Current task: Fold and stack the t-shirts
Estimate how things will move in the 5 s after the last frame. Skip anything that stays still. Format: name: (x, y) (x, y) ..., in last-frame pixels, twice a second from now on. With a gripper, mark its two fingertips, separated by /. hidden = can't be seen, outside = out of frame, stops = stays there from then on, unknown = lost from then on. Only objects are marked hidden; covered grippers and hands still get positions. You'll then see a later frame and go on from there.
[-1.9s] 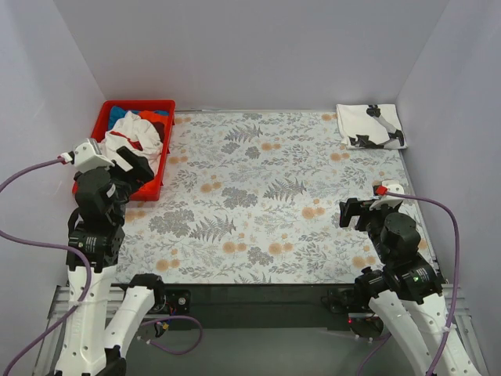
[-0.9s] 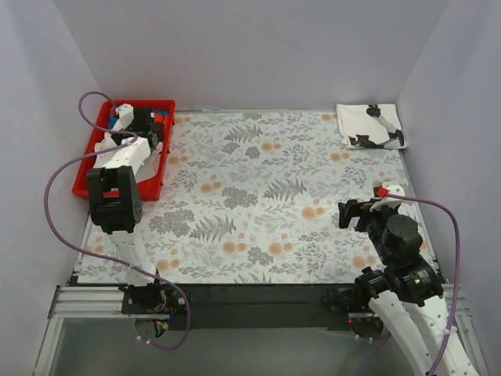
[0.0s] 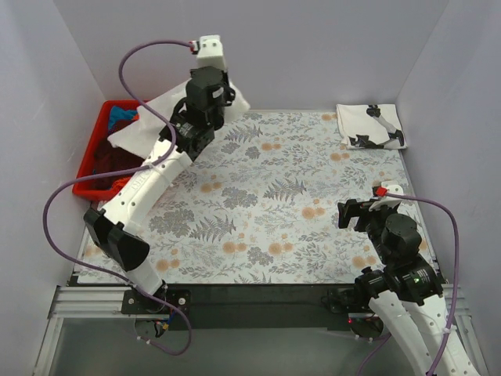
white t-shirt with red Coca-Cola print: (177, 119) (258, 174) (319, 215) (319, 215) (319, 215) (319, 215) (313, 209) (311, 208) (311, 209) (311, 209) (312, 190)
robot's left gripper: (223, 76)/(223, 76) (313, 98)/(313, 98) (215, 148)/(229, 138) (210, 200)/(222, 188) (199, 189)/(210, 177) (190, 187)/(202, 175) (189, 186)/(200, 174) (189, 186)/(200, 174) (190, 187)/(201, 175) stops
robot's right gripper: (339, 201)/(369, 198) (341, 201)/(371, 198) (335, 203)/(364, 197) (300, 213)/(318, 207) (277, 216)/(292, 208) (276, 211)/(281, 207) (248, 152)/(251, 150) (283, 175)/(296, 168) (309, 177)/(319, 172) (304, 187)/(311, 184) (312, 152)/(312, 152)

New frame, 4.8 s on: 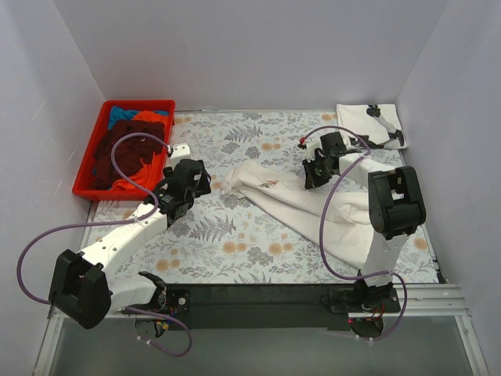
white t-shirt with red Coca-Cola print: (311, 209) (315, 154) (294, 186) (279, 206) (277, 206) (274, 200) (262, 191) (257, 188) stops
robot's left gripper: (192, 188)/(203, 176) (192, 188)/(203, 176) (185, 188)/(196, 175) (177, 190)/(188, 177) (215, 213)/(226, 202) (231, 211)/(235, 207) (198, 185)/(204, 179) (236, 188)/(250, 181) (241, 183)/(254, 179) (241, 182)/(253, 178) (235, 177)/(246, 174)
robot's right gripper: (306, 186)/(306, 186) (324, 76)/(324, 76) (261, 183)/(261, 183) (239, 242)/(247, 232) (313, 209)/(325, 208) (319, 214)/(330, 214) (301, 200)/(310, 200) (308, 211)/(322, 209) (310, 218)/(323, 216) (309, 222)/(323, 220) (309, 225)/(322, 223)

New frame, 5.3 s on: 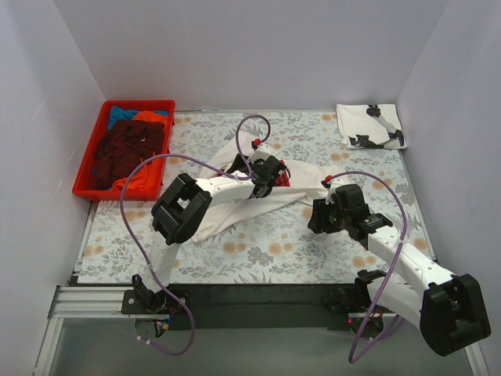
white t-shirt with red Coca-Cola print: (257, 188) (257, 188) (257, 188) (257, 188) (257, 188) (256, 187) (250, 181) stops
robot's left gripper: (231, 176)/(242, 172) (224, 178)/(234, 172) (229, 184)/(238, 177) (231, 183)/(241, 176) (231, 185)/(240, 177) (236, 180)/(237, 179) (217, 156)/(217, 156) (168, 156)/(168, 156) stops
robot's right gripper: (308, 224)/(321, 222) (308, 226)/(321, 224) (308, 228)/(321, 226) (308, 227)/(321, 225) (308, 228)/(320, 226) (307, 229)/(320, 227) (316, 218)/(329, 217) (328, 201)/(344, 203) (318, 213)/(333, 216) (318, 222)/(333, 226) (325, 222)/(325, 222)

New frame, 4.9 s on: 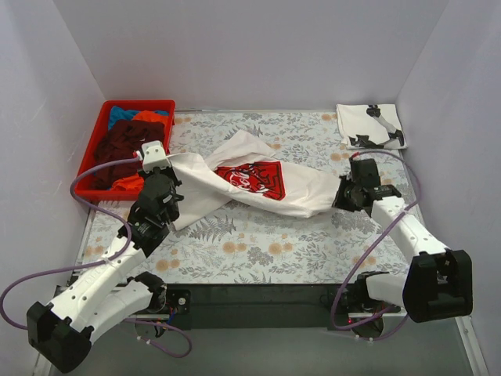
white t-shirt with red Coca-Cola print: (249, 181) (250, 181) (250, 181) (250, 181) (251, 181) (257, 186) (261, 189) (259, 184) (260, 180) stops
robot's left gripper: (167, 159)/(167, 159) (174, 161)/(174, 161) (179, 164)/(179, 164) (178, 164)/(178, 164) (176, 163)/(176, 163) (173, 161)/(173, 161) (175, 162)/(175, 162) (178, 163)/(178, 163) stops
robot's right gripper: (334, 204)/(334, 204) (339, 158)/(351, 160) (333, 188)/(347, 189) (327, 195)/(341, 200) (332, 196)/(332, 196) (349, 183)/(362, 187) (328, 206)/(338, 210) (328, 189)/(340, 193) (337, 199)/(353, 203) (334, 220)/(348, 224) (339, 222)/(347, 225)

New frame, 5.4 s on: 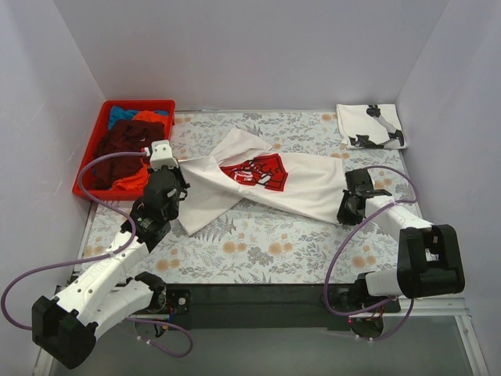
white t-shirt with red Coca-Cola print: (260, 180) (253, 168) (260, 141) (252, 150) (263, 200) (274, 225) (274, 222) (275, 220) (276, 218) (280, 218) (282, 218)
robot's left gripper: (181, 164)/(181, 164) (188, 133)/(188, 133) (169, 68)/(169, 68) (51, 68)/(51, 68) (177, 68)/(177, 68) (215, 134)/(215, 134) (214, 122)/(214, 122) (214, 111)/(214, 111) (212, 132)/(212, 132) (221, 130)/(221, 130) (228, 128)/(229, 128)
robot's right gripper: (341, 221)/(343, 222) (349, 191)/(349, 191) (386, 106)/(386, 106) (479, 116)/(479, 116) (396, 121)/(396, 121) (351, 158)/(351, 158) (343, 151)/(343, 151) (349, 146)/(349, 146) (354, 150)/(354, 150) (372, 153)/(372, 153) (375, 165)/(375, 165)

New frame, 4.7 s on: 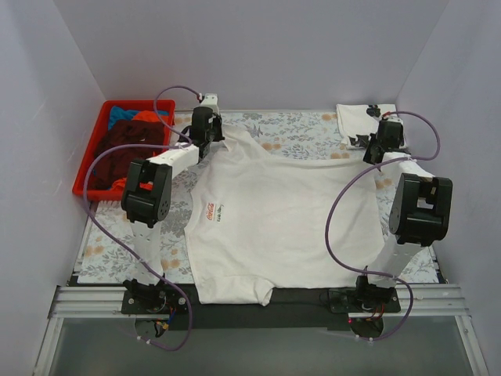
robot's left gripper: (223, 129)/(223, 129) (230, 126)/(231, 125) (225, 124)/(233, 118) (213, 156)/(213, 155) (210, 171)/(210, 171) (200, 170)/(202, 169) (204, 156)/(210, 149) (212, 155)/(217, 149) (216, 152)/(216, 152) (215, 151)/(215, 151) (211, 145)/(211, 145)
robot's right gripper: (372, 157)/(372, 157) (377, 165)/(377, 165) (378, 164)/(378, 164) (375, 166)/(375, 166) (373, 169)/(373, 169) (370, 171)/(370, 171) (368, 169)/(368, 169) (368, 169)/(368, 169) (368, 170)/(368, 170) (368, 166)/(368, 166) (368, 163)/(368, 163)

